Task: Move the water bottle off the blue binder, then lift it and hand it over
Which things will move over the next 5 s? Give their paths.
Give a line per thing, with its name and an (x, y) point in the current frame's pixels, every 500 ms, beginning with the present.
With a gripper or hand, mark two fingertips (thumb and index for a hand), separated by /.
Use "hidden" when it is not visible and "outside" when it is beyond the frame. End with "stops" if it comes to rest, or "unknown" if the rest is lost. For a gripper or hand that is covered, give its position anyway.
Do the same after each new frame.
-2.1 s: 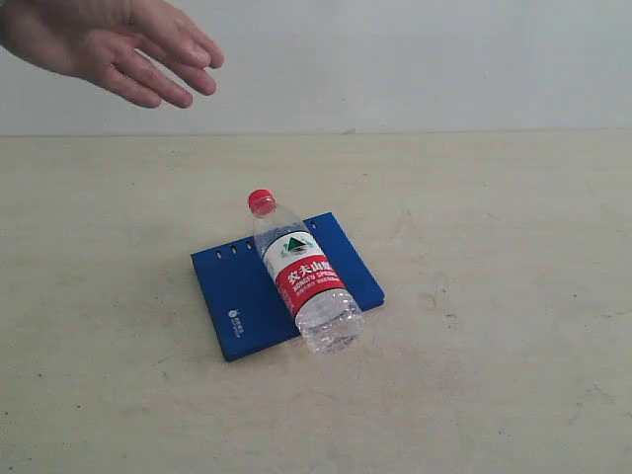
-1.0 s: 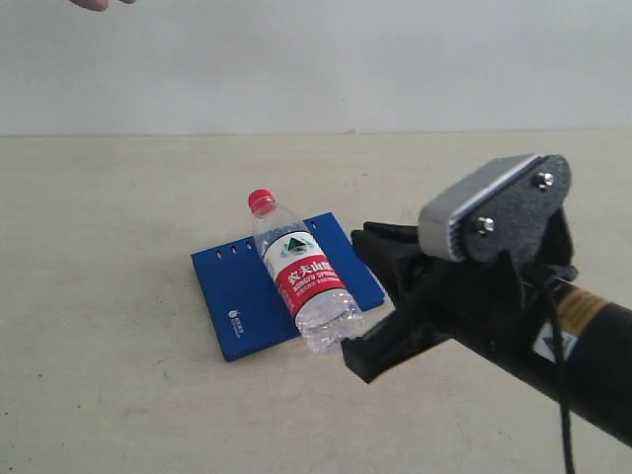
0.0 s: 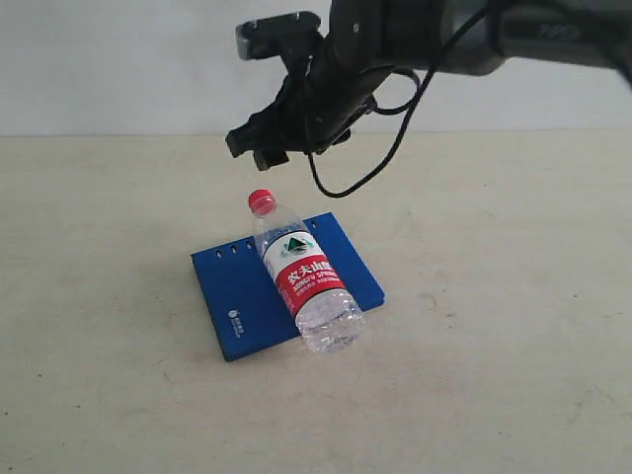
clear water bottle with red cap: (302, 272) (306, 276) (305, 276) (319, 275) (362, 192) (339, 98) (395, 128) (405, 119) (410, 114) stops
robot's right gripper: (260, 166)/(300, 152) (256, 203)/(292, 189) (248, 212)/(285, 200) (254, 213)/(278, 205) (308, 117)/(330, 108) (335, 52)/(359, 42) (368, 73)/(392, 58) (368, 36)/(412, 5) (382, 82)/(421, 47) (349, 105)/(369, 91) outside

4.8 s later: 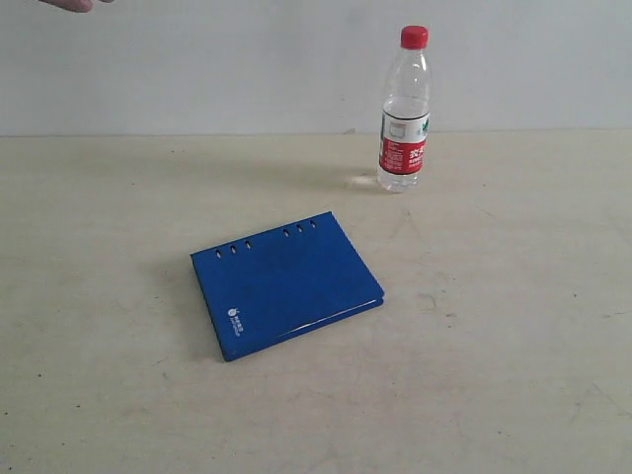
human hand: (99, 0)/(120, 0) (97, 0)/(119, 0) (99, 0)/(122, 0) (101, 0)/(126, 0) (92, 0)/(116, 0) (96, 0)/(120, 0) (110, 0)/(134, 0) (139, 0)/(164, 0) stops
robot's left gripper: outside outside outside outside outside (17, 328)/(21, 329) (136, 306)/(140, 306) (199, 309)/(230, 303) (194, 271)/(226, 268) (192, 199)/(225, 198) (220, 238)/(248, 235)
robot's right gripper: outside outside outside (506, 289)/(571, 285) (413, 244)/(469, 238) (353, 274)/(400, 262) (356, 285)/(399, 267) (360, 243)/(394, 238) (359, 264)/(388, 264) (346, 267)/(372, 268) (339, 235)/(359, 233)

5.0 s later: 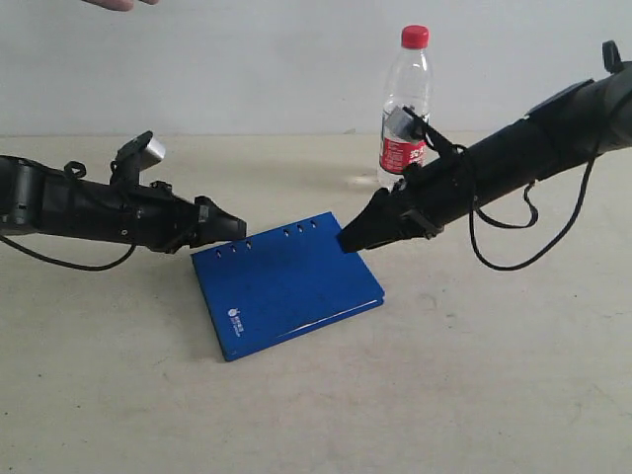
blue ring binder: (286, 285) (332, 325) (332, 325) (332, 325) (326, 316) (322, 310) (314, 301) (312, 298) (302, 297) (286, 306) (270, 319)
human hand: (138, 0)/(164, 0) (144, 0)/(170, 0) (144, 0)/(169, 0) (142, 0)/(166, 0) (148, 0)/(175, 0) (182, 0)/(211, 1) (193, 0)/(221, 1) (168, 0)/(196, 0) (181, 0)/(210, 0) (176, 0)/(206, 11) (163, 0)/(196, 24)
robot's left gripper: (218, 235)/(247, 232) (271, 311)/(288, 306) (294, 320)/(303, 317) (266, 257)/(274, 252) (252, 267)/(254, 266) (242, 275)/(244, 275) (249, 286)/(251, 286) (233, 283)/(240, 283) (234, 284)/(254, 282) (240, 284)/(261, 285) (231, 276)/(252, 276)
robot's right gripper: (340, 242)/(360, 240) (346, 201)/(369, 205) (401, 368)/(418, 358) (427, 322)/(427, 322) (415, 256)/(415, 256) (416, 299)/(422, 296) (403, 255)/(404, 255) (372, 308)/(407, 299) (341, 314)/(379, 314) (310, 334)/(341, 335) (269, 332)/(291, 334)

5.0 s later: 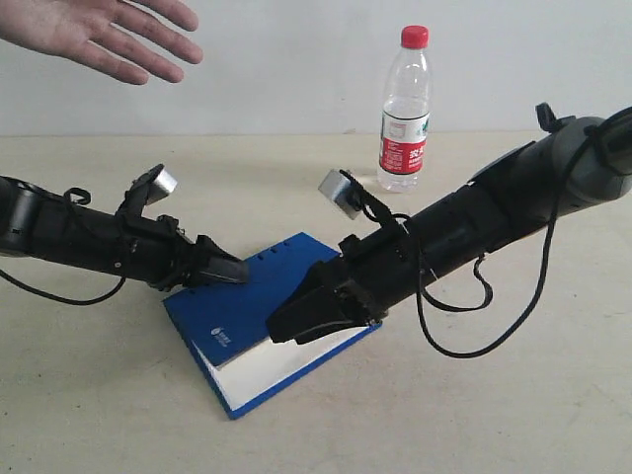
blue ring binder: (270, 319) (279, 309) (289, 299) (298, 290) (304, 284) (311, 278) (314, 277) (302, 285) (294, 288) (276, 279) (265, 273)
human hand: (163, 0)/(196, 24) (161, 0)/(193, 20) (159, 0)/(191, 16) (157, 0)/(188, 15) (154, 0)/(186, 26) (160, 9)/(187, 48) (160, 17)/(185, 62) (149, 6)/(178, 42) (158, 0)/(191, 26) (163, 0)/(196, 9) (160, 0)/(190, 2)
robot's left gripper: (231, 276)/(252, 276) (230, 271)/(246, 269) (236, 284)/(250, 284) (235, 278)/(248, 277) (226, 255)/(236, 247) (251, 264)/(261, 256) (244, 266)/(258, 260) (257, 264)/(272, 259) (273, 259)/(286, 257) (248, 247)/(257, 245) (237, 241)/(244, 239)
robot's right gripper: (269, 332)/(291, 334) (269, 308)/(296, 312) (259, 277)/(283, 284) (285, 283)/(301, 282) (311, 275)/(318, 274) (318, 279)/(327, 278) (311, 278)/(318, 275) (285, 303)/(291, 295) (290, 301)/(297, 294) (279, 300)/(296, 282) (367, 291)/(393, 270)

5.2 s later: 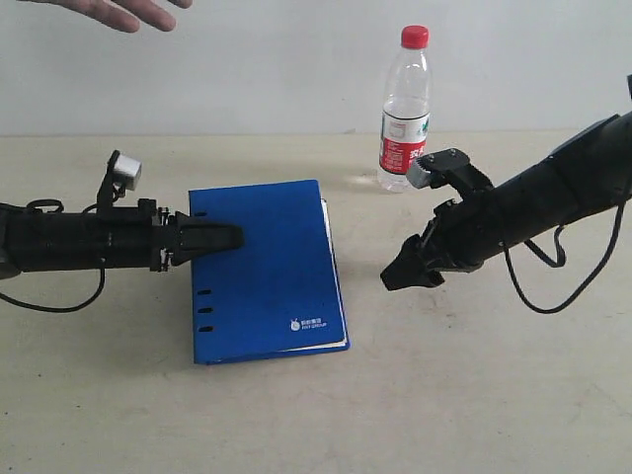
blue ring binder: (265, 272) (252, 251) (235, 247) (185, 217) (127, 180) (144, 137) (180, 93) (208, 65) (193, 114) (143, 199) (118, 255)
human hand: (160, 0)/(190, 3) (162, 0)/(189, 14) (191, 26)/(208, 11) (194, 69)/(209, 28) (190, 113)/(203, 50) outside outside outside outside (129, 158)/(218, 107) (98, 201)/(178, 176)
robot's left gripper: (237, 241)/(245, 241) (224, 215)/(230, 221) (210, 195)/(216, 204) (184, 153)/(193, 166) (86, 144)/(105, 166) (47, 64)/(68, 77) outside outside stops
robot's right gripper: (383, 284)/(411, 269) (401, 270)/(402, 270) (388, 143)/(388, 143) (603, 68)/(603, 68) (600, 66)/(600, 66) (593, 60)/(593, 60) (591, 67)/(592, 67) (583, 69)/(583, 69) outside outside outside

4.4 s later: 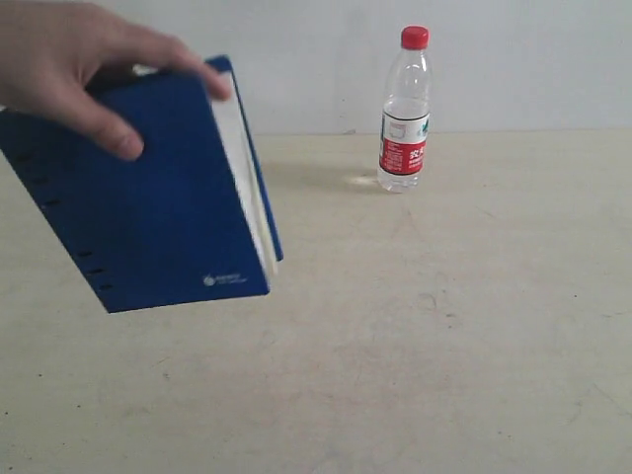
blue ring binder: (148, 188) (123, 244) (99, 300) (91, 315) (91, 309) (234, 79) (294, 32) (326, 20) (358, 8) (299, 56) (234, 51)
human hand: (135, 149)/(226, 93) (104, 193)/(186, 162) (73, 236)/(146, 231) (67, 259)/(130, 268) (55, 297)/(139, 254) (213, 38)/(173, 89) outside outside (267, 0)/(301, 5) (232, 10)/(242, 52) (166, 7)/(199, 65)

